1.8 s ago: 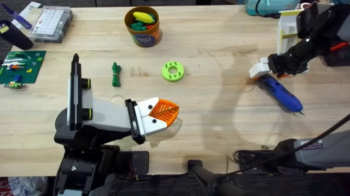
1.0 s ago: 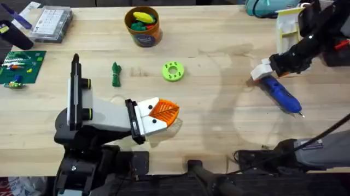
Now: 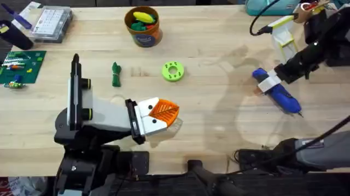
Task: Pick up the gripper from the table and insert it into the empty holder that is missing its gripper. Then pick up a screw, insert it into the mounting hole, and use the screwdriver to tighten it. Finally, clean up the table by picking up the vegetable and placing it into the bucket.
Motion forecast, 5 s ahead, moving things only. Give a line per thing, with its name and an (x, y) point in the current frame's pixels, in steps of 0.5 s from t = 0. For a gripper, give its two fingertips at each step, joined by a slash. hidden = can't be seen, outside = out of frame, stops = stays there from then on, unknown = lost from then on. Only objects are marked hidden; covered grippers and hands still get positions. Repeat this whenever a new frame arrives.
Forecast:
blue electric screwdriver: (278, 92) (279, 91) (280, 90) (281, 86) (279, 77) (282, 58) (302, 30) (253, 19) (205, 9) (168, 9) (141, 12)
robot's right gripper: (261, 89)/(279, 79) (260, 89)/(277, 80) (270, 82)/(270, 82) (268, 83)/(268, 83) (270, 67)/(270, 67) (273, 47)/(273, 47) (304, 0)/(304, 0) outside outside outside outside

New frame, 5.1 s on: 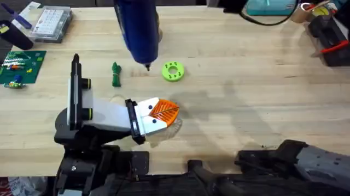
blue electric screwdriver: (136, 13) (124, 20) (113, 26) (109, 31) (114, 33) (122, 41) (132, 53) (133, 54) (130, 60) (127, 65) (127, 66)
robot's right gripper: outside outside outside (48, 3)/(48, 3) (79, 27)/(79, 27) (98, 45)/(98, 45) (117, 65)/(117, 65) (118, 67)/(118, 67) (112, 74)/(112, 74) stops

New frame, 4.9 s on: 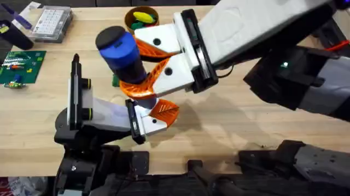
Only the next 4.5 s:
blue electric screwdriver: (127, 66) (127, 65) (127, 66) (126, 67) (125, 68) (117, 52) (104, 25) (113, 23) (124, 23) (155, 11)
robot's right gripper: (112, 75)/(112, 75) (112, 75)/(112, 75) (111, 76)/(111, 76) (112, 77)/(112, 77) (111, 77)/(111, 77) (102, 68)/(102, 68) (71, 27)/(71, 27) (84, 23)/(84, 23) (109, 22)/(109, 22) (152, 13)/(152, 13)

